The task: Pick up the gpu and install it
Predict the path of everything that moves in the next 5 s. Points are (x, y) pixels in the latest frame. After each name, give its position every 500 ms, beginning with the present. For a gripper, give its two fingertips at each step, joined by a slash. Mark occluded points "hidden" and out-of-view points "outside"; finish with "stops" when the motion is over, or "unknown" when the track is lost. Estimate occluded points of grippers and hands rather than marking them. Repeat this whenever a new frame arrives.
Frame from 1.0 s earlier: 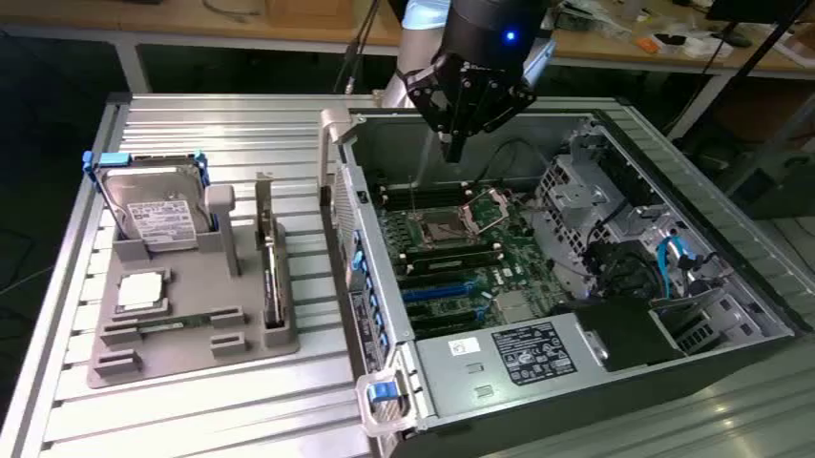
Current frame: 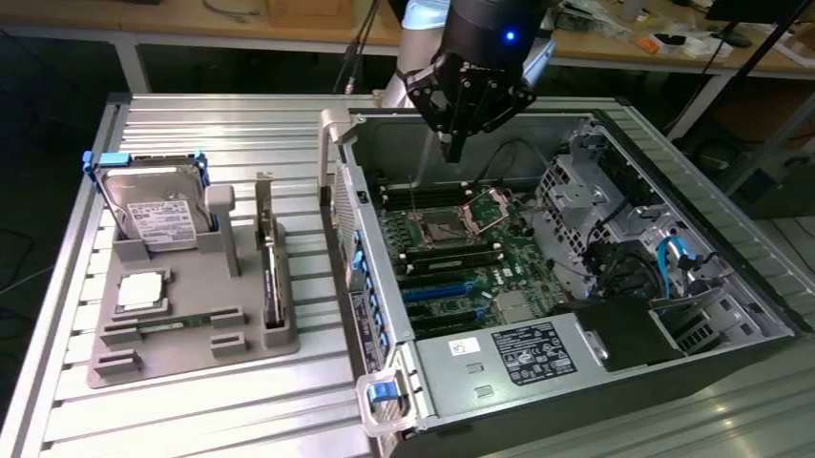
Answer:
gripper: (426, 152)/(426, 152) (413, 153)/(413, 153) (390, 155)/(389, 155) (365, 157)/(365, 157) (327, 160)/(326, 160) (294, 163)/(293, 163) (266, 165)/(265, 165) (243, 168)/(243, 168) (231, 169)/(230, 169) (223, 170)/(222, 170) (220, 170)/(219, 171)

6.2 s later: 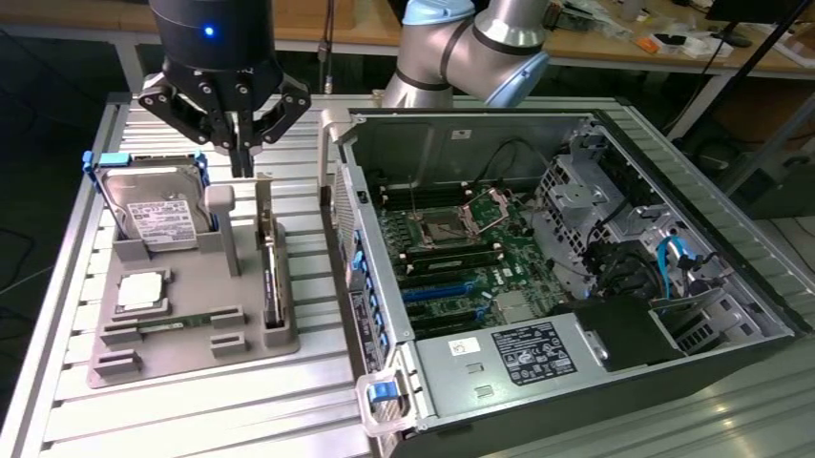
gripper: (220, 171)/(218, 171) (234, 170)/(204, 171) (244, 173)/(193, 176) (246, 188)/(196, 191) (253, 199)/(204, 203) (262, 209)/(214, 213) (267, 214)/(220, 219) (267, 219)/(221, 225) (268, 226)/(223, 233) (268, 233)/(224, 240) (269, 240)/(226, 247)

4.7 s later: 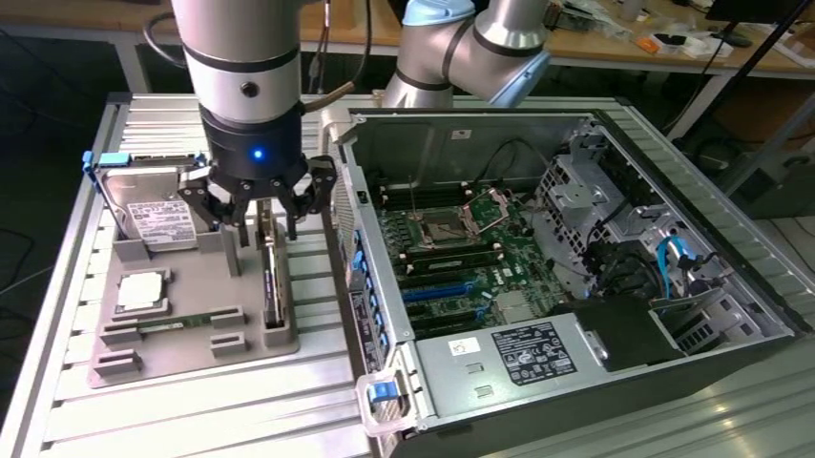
gripper: (268, 235)/(225, 242) (269, 242)/(226, 249) (264, 249)/(222, 256) (264, 264)/(223, 272) (264, 268)/(224, 275) (264, 268)/(224, 275) (264, 268)/(224, 275) (270, 266)/(218, 275) (272, 265)/(215, 275) (264, 268)/(224, 275) (253, 271)/(236, 274)

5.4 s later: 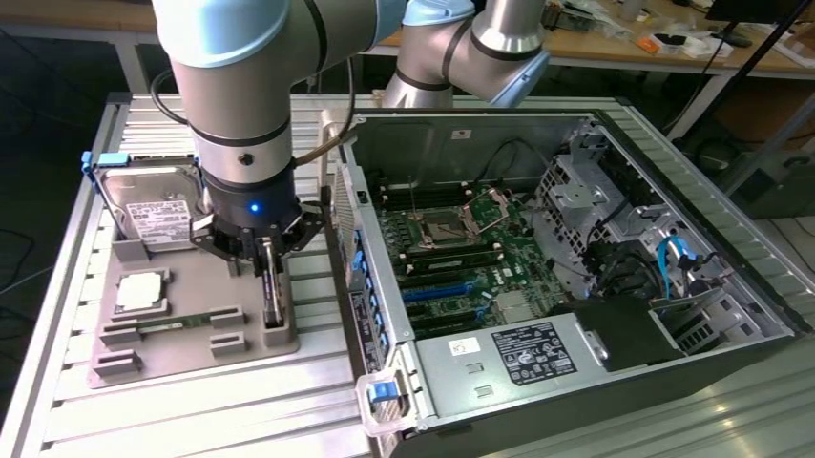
graphics card: (270, 271) (270, 271) (268, 264) (265, 252) (263, 241) (261, 230) (260, 220) (259, 212) (258, 204) (257, 196) (255, 178)
gripper: (252, 271)/(236, 274) (252, 271)/(236, 274) (251, 263)/(235, 266) (249, 247)/(232, 250) (247, 234)/(229, 237) (246, 222)/(227, 225) (244, 215)/(226, 217) (243, 206)/(225, 209) (242, 199)/(223, 202) (241, 191)/(222, 194) (239, 169)/(219, 171)

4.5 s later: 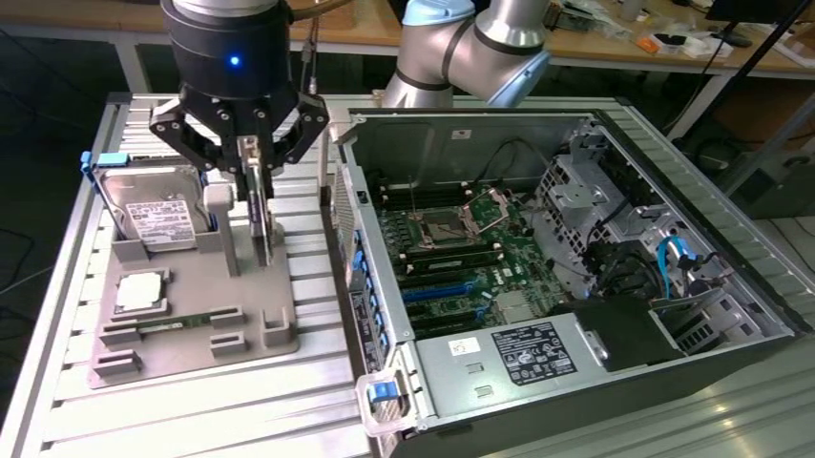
graphics card: (257, 196) (255, 178) (254, 154) (252, 126) (276, 127) (301, 129) (325, 130) (347, 132) (366, 134) (386, 136) (405, 138)
gripper: (241, 191)/(222, 194) (239, 169)/(219, 171) (237, 143)/(215, 145) (235, 119)/(213, 121) (257, 119)/(235, 121) (278, 118)/(257, 120) (310, 117)/(290, 119) (335, 117)/(315, 118) (350, 117)/(331, 118) (371, 116)/(353, 118) (388, 116)/(370, 117)

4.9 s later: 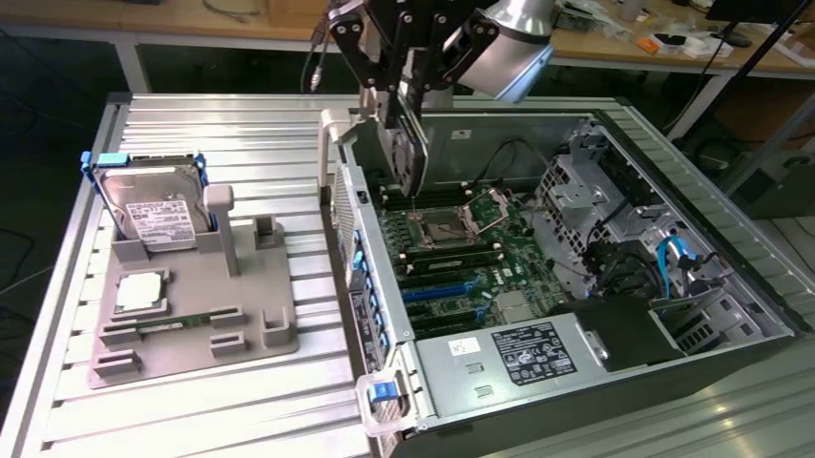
graphics card: (401, 137) (422, 138) (442, 138) (461, 137) (479, 136) (495, 135) (504, 135) stops
gripper: (384, 116)/(366, 117) (406, 116)/(389, 117) (424, 115)/(407, 116) (442, 115)/(426, 116) (464, 114)/(448, 116) (479, 114)/(464, 115) (486, 114)/(470, 116) stops

